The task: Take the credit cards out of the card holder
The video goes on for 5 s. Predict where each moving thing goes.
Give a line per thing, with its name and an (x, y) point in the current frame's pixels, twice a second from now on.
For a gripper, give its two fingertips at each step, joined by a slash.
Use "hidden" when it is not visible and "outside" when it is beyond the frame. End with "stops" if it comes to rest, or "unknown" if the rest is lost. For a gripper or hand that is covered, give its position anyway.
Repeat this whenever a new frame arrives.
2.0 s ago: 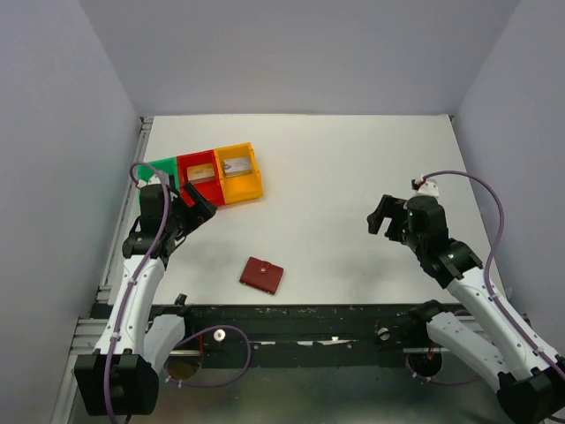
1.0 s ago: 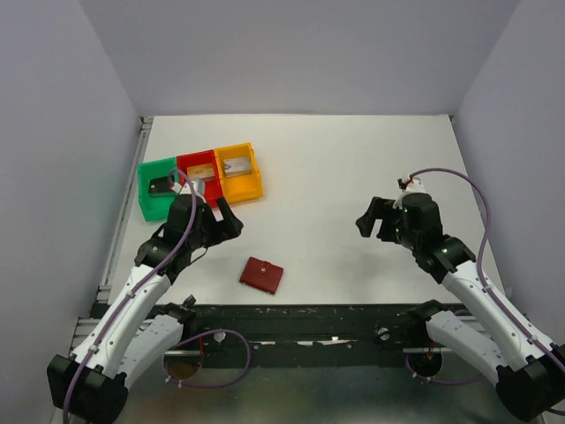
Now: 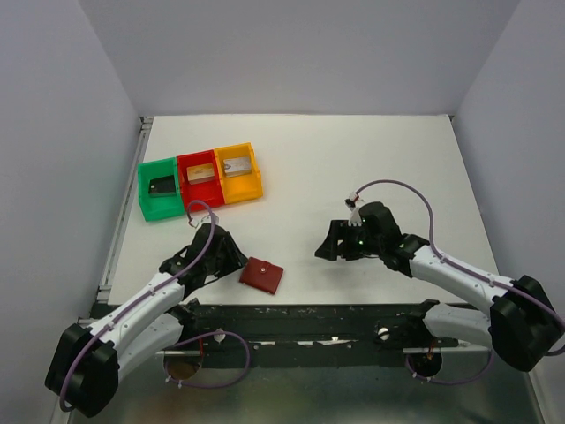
red card holder: (262, 275) (264, 275) (271, 275) (276, 270) (279, 254) (290, 243) (299, 243) (302, 245) (305, 244) (309, 241) (309, 237)
robot's left gripper: (238, 264)/(248, 259) (247, 267)/(255, 264) (260, 263)/(260, 263) (269, 250)/(269, 250) (279, 237)/(279, 237) (290, 224)/(290, 224) (296, 230)/(296, 230) (298, 232)/(298, 232) (300, 230)/(300, 230) (282, 204)/(291, 218) (287, 215)/(292, 225)
robot's right gripper: (316, 253)/(332, 252) (307, 257)/(323, 257) (307, 258)/(323, 257) (309, 253)/(325, 251) (313, 250)/(328, 245) (317, 250)/(330, 238) (319, 255)/(328, 237) (316, 261)/(320, 242) (314, 254)/(314, 249) (320, 248)/(321, 246) (318, 247)/(318, 245)

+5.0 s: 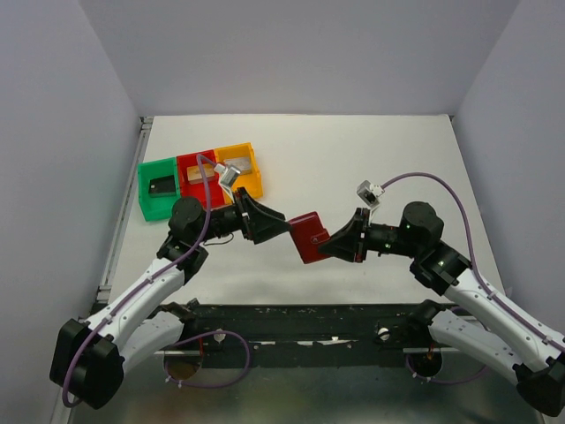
red card holder: (310, 238) (304, 233) (302, 231) (302, 233) (304, 230) (303, 225) (298, 216) (301, 215) (305, 216) stops
robot's left gripper: (285, 216)/(291, 224) (292, 218)/(294, 229) (299, 221)/(299, 228) (299, 224)/(299, 226) (298, 223)/(298, 225) (298, 213)/(298, 213) (294, 205)/(294, 205) (300, 202)/(300, 202) (303, 205)/(303, 205) stops
robot's right gripper: (319, 247)/(319, 245) (313, 242)/(313, 240) (311, 241)/(311, 240) (311, 242)/(311, 241) (311, 243)/(312, 242) (317, 245)/(326, 230) (333, 211)/(361, 204) (314, 216)/(345, 206) (315, 215)/(333, 209) (309, 216)/(327, 210) (306, 214)/(320, 209)

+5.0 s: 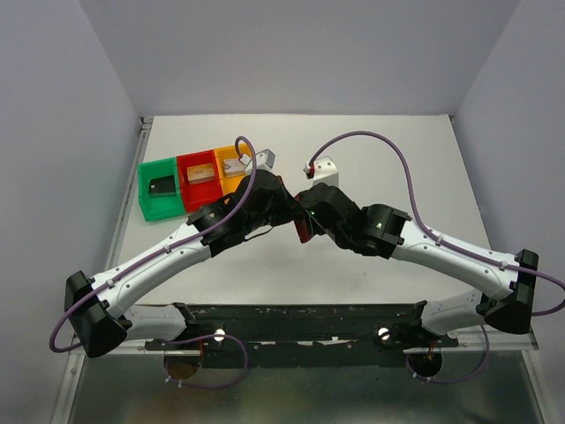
red card holder: (305, 217) (304, 220) (304, 220) (304, 220) (304, 220) (305, 219) (303, 216) (301, 222) (301, 227) (303, 234) (304, 238)
robot's left gripper: (303, 207)/(303, 207) (303, 210)/(303, 210) (303, 210)/(303, 210) (302, 210)/(302, 210) (302, 209)/(302, 209) (302, 209)/(302, 209) (284, 203)/(284, 203) (296, 212)/(296, 212) (297, 216)/(297, 216) (301, 223)/(301, 223) (303, 226)/(303, 226)
robot's right gripper: (306, 214)/(319, 209) (308, 214)/(314, 212) (309, 214)/(309, 214) (309, 214)/(309, 214) (314, 214)/(314, 214) (324, 216)/(324, 216) (330, 219)/(353, 209) (312, 219)/(330, 208) (324, 219)/(337, 212) (324, 223)/(337, 214) (321, 226)/(333, 216)

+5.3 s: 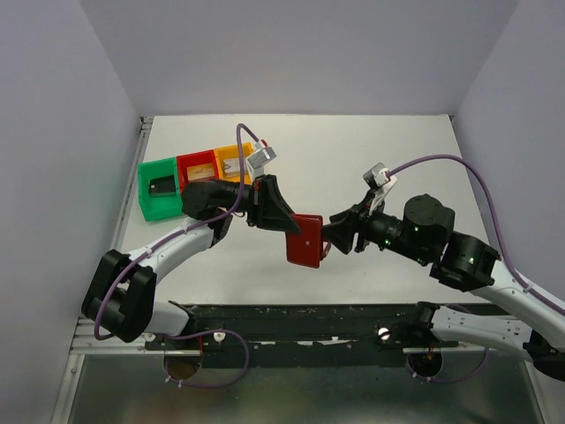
red card holder: (305, 240) (305, 241) (306, 240) (316, 236) (326, 227) (322, 224) (318, 225) (318, 226) (310, 227) (303, 229) (298, 229)
robot's left gripper: (301, 228)/(301, 228) (301, 227)/(301, 227) (302, 228)/(302, 228) (303, 214)/(302, 216) (261, 181)/(278, 178) (303, 209)/(312, 214) (305, 212)/(312, 218) (299, 213)/(306, 221) (298, 216)/(302, 221) (292, 211)/(298, 223) (280, 211)/(285, 220)
robot's right gripper: (316, 229)/(327, 219) (308, 233)/(317, 224) (305, 235)/(306, 233) (313, 226)/(313, 226) (339, 225)/(339, 225) (336, 221)/(336, 221) (333, 222)/(333, 222) (336, 224)/(336, 224) (324, 226)/(324, 226) (318, 228)/(318, 228) (315, 228)/(315, 228)

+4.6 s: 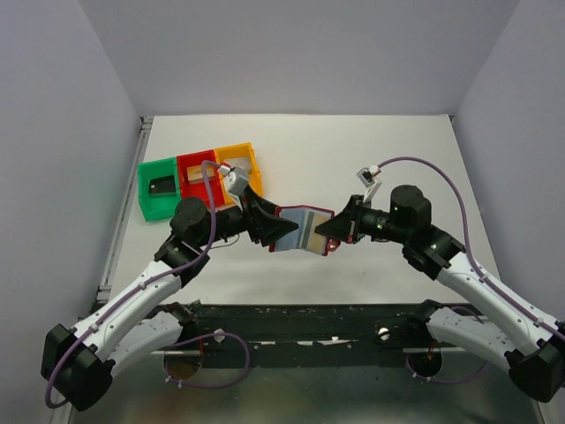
robot's left gripper: (292, 211)/(298, 223) (279, 210)/(285, 219) (279, 217)/(281, 224) (275, 217)/(276, 220) (277, 218)/(278, 219) (278, 216)/(279, 223) (278, 220)/(278, 220) (277, 218)/(277, 218) stops

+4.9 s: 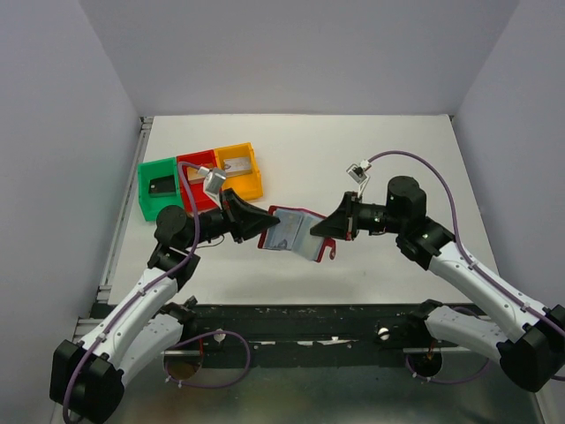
red card holder: (296, 232) (298, 238) (297, 234) (299, 233) (298, 226) (305, 221) (310, 223) (304, 224) stops
robot's left gripper: (279, 216)/(279, 217) (281, 216)/(282, 219) (283, 216)/(285, 222) (288, 219)/(288, 219) (291, 201)/(291, 201) (297, 208)/(297, 208) (295, 207)/(300, 204) (266, 199)/(279, 196) (248, 199)/(268, 194) (286, 215)/(286, 215) (283, 216)/(283, 216)
robot's right gripper: (312, 231)/(312, 231) (313, 234)/(313, 234) (313, 232)/(313, 232) (314, 234)/(319, 232) (336, 222)/(353, 219) (334, 237)/(348, 235) (332, 237)/(347, 235) (333, 236)/(350, 234) (327, 230)/(340, 230) (315, 225)/(316, 225) (302, 221)/(305, 222)

